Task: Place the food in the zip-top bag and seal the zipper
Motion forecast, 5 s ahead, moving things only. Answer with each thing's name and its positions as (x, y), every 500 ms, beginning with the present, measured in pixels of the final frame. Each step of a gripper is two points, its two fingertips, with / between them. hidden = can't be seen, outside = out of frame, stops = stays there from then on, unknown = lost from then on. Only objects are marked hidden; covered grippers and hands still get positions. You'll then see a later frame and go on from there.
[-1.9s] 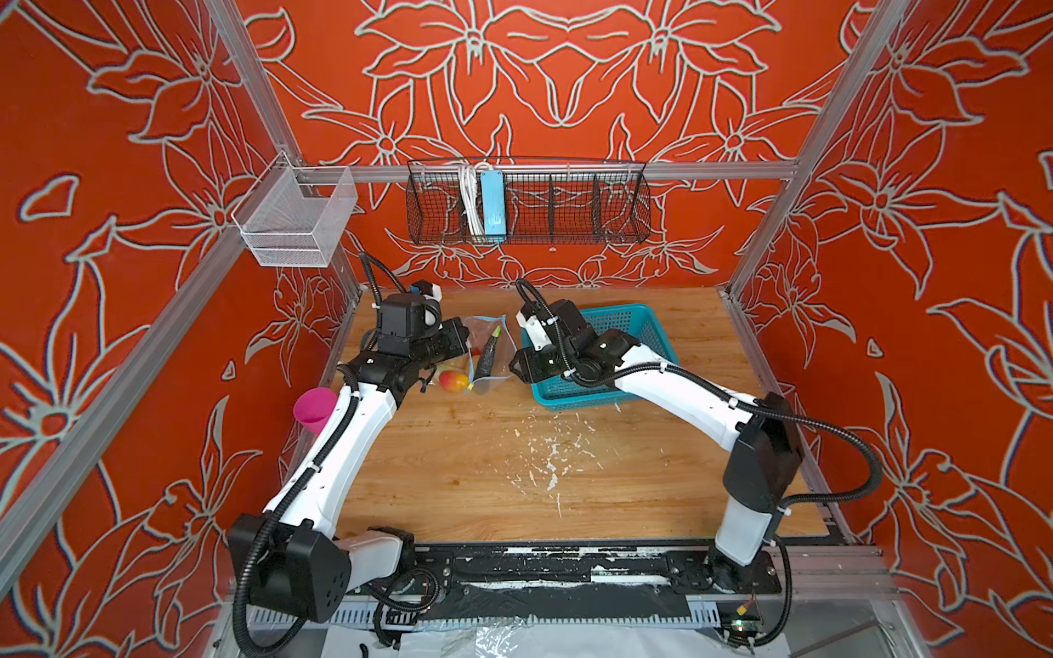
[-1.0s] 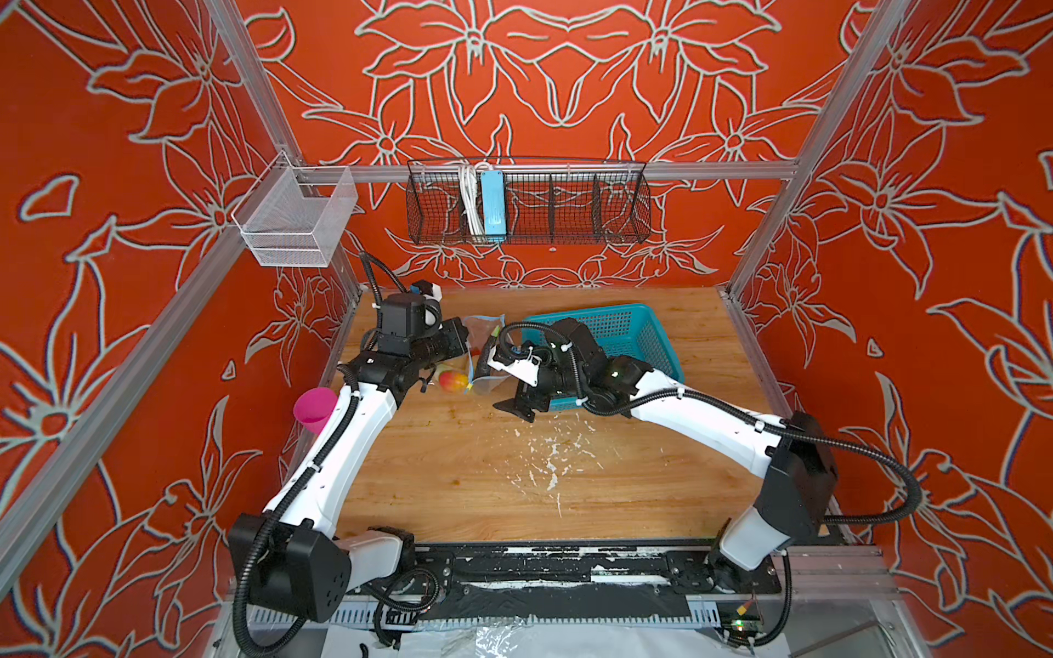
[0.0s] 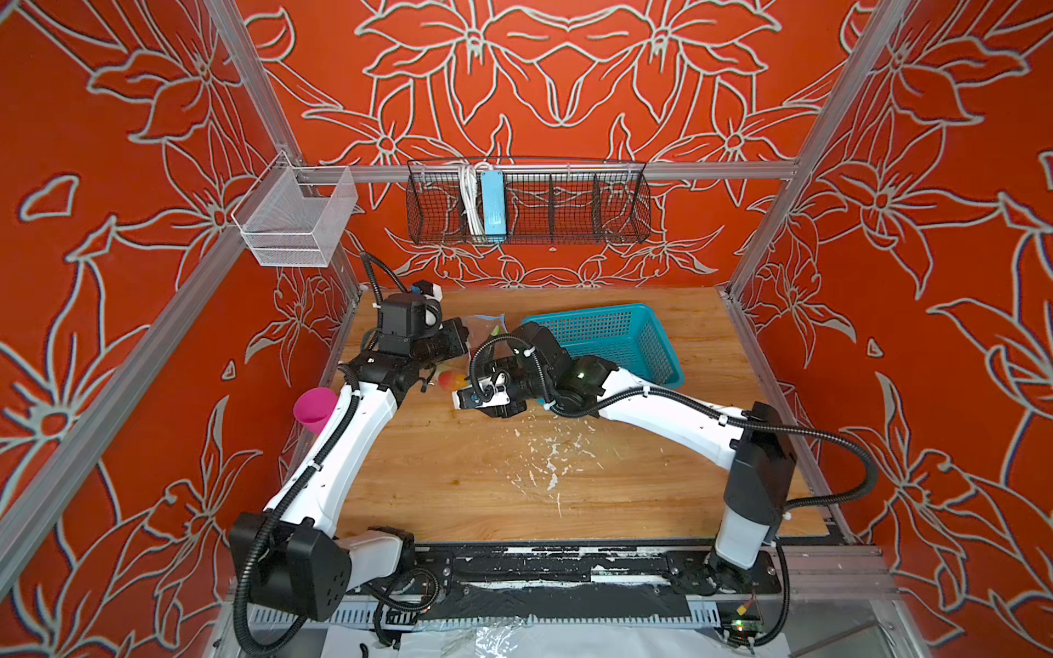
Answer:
left gripper: (469, 336)/(469, 341) (469, 336)/(469, 341) (469, 336)/(469, 341) (469, 334)/(469, 341) (466, 316)/(469, 337) (439, 322)/(446, 352) (460, 370)/(458, 396) (476, 362)/(469, 386) (472, 360)/(461, 379) (471, 357)/(461, 372) (458, 349)/(451, 361)
right gripper: (482, 410)/(507, 416) (476, 410)/(498, 418) (471, 403)/(494, 414) (469, 400)/(492, 412) (464, 391)/(484, 403) (466, 373)/(487, 387) (466, 339)/(473, 347) (463, 335)/(467, 340) stops

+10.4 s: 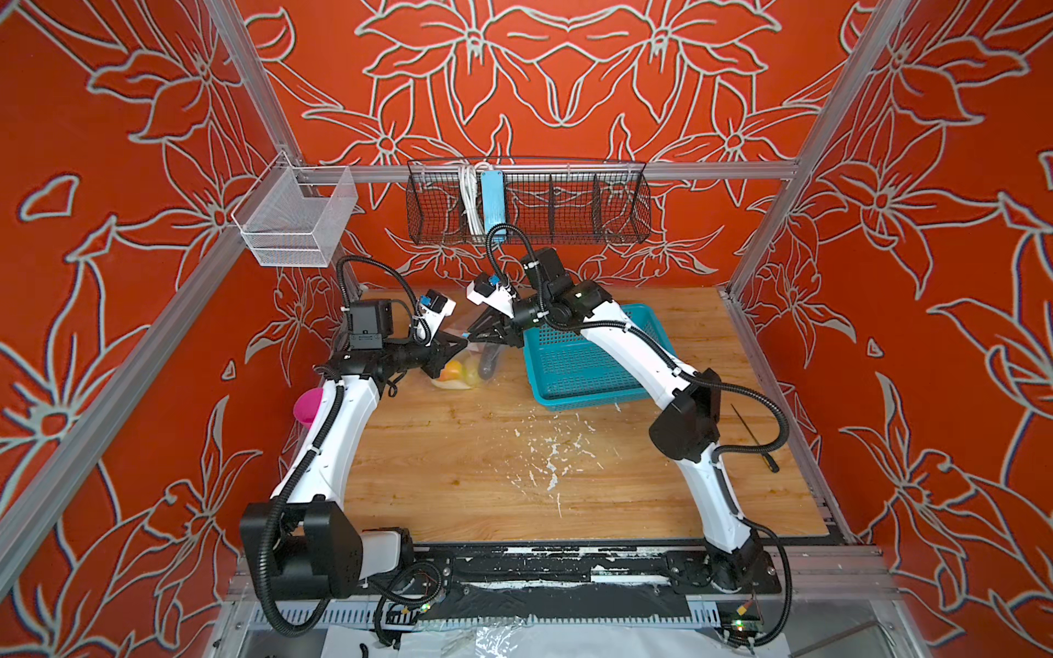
left gripper: (469, 341)/(466, 345) (469, 341)/(466, 345) (468, 339)/(464, 344) (464, 336)/(461, 342) (451, 331)/(449, 336) (432, 327)/(430, 332) (419, 325)/(418, 330) (414, 323)/(414, 328) stops
right gripper: (467, 334)/(471, 339) (469, 334)/(472, 339) (470, 333)/(473, 338) (472, 331)/(476, 336) (477, 329)/(480, 334) (485, 325)/(488, 330) (500, 317)/(503, 322) (519, 313)/(522, 318) stops

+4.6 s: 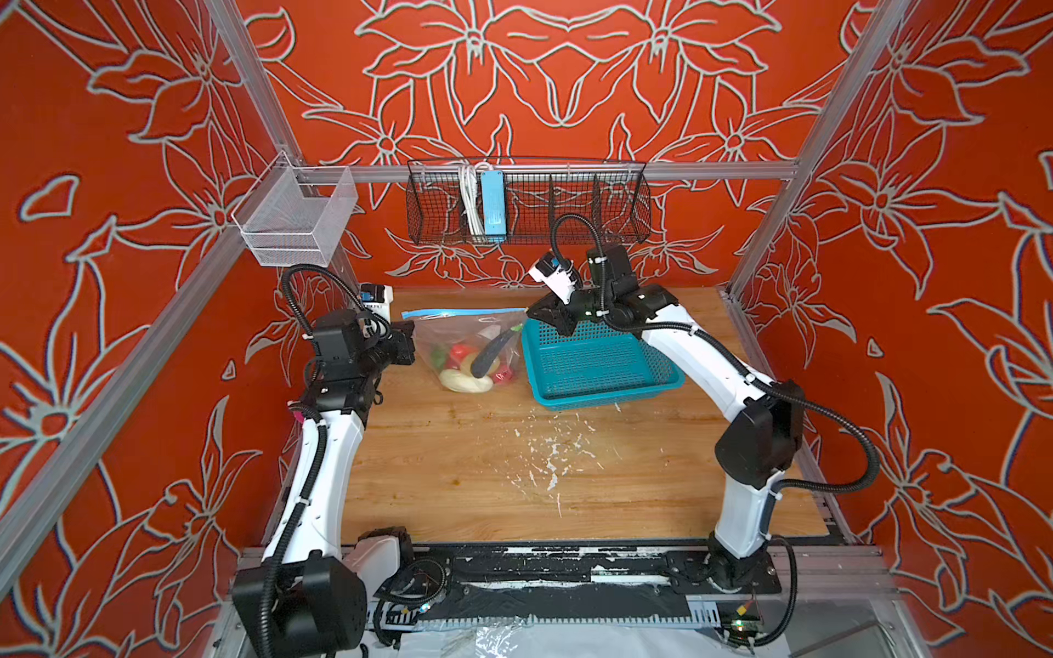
clear zip-top bag of food: (469, 349) (464, 353) (457, 365) (463, 395) (465, 395) (463, 380) (463, 366) stops
left gripper: (413, 321)/(413, 326) (406, 323)/(406, 328) (398, 331)/(398, 336) (403, 361)/(403, 366) (405, 360)/(406, 365) (407, 334)/(409, 339) (411, 314)/(415, 319) (424, 311)/(428, 320) (430, 298)/(439, 317) (437, 300)/(446, 321) (445, 312)/(451, 334)
right gripper: (526, 309)/(530, 314) (524, 311)/(528, 316) (523, 327)/(526, 332) (526, 351)/(529, 356) (521, 343)/(524, 348) (510, 322)/(513, 327) (503, 304)/(507, 309) (502, 304)/(507, 310) (494, 302)/(509, 319) (507, 299)/(527, 319) (539, 314)/(554, 336)

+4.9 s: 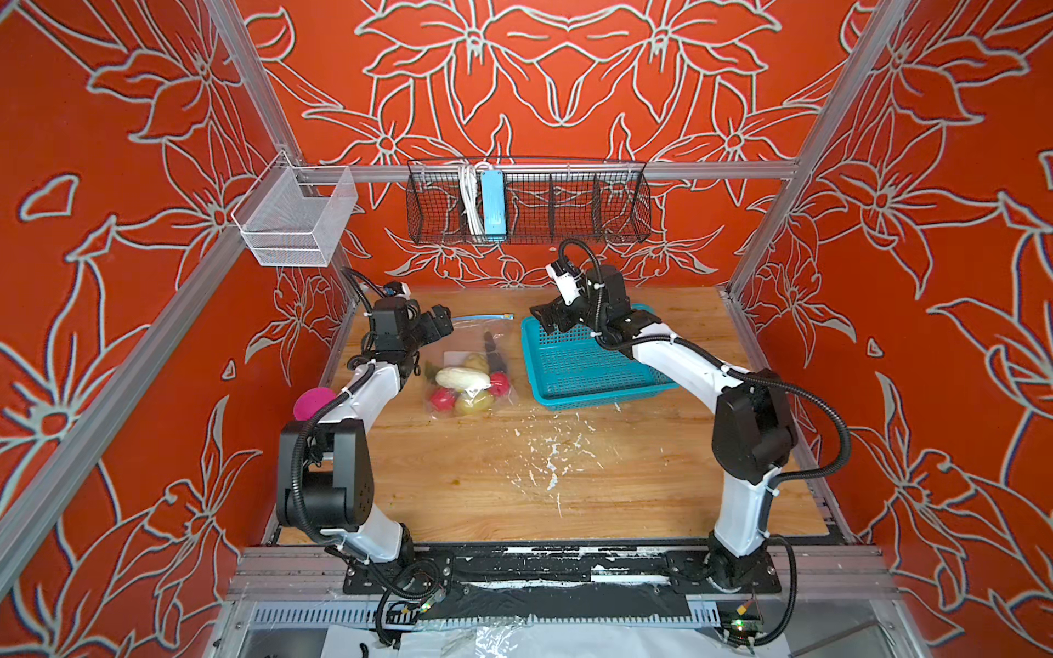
left gripper: (446, 308)/(452, 329) (441, 331)/(448, 354) (434, 362)/(443, 385) (428, 370)/(436, 392) (429, 390)/(436, 411) (434, 392)/(441, 415) (443, 388)/(448, 413) stops
right gripper: (530, 309)/(548, 331) (574, 331)/(581, 355) (604, 350)/(609, 375) (629, 368)/(633, 393) (640, 378)/(645, 401) (655, 377)/(658, 401) (683, 383)/(681, 408) (678, 385)/(676, 409) (672, 387)/(671, 410) stops

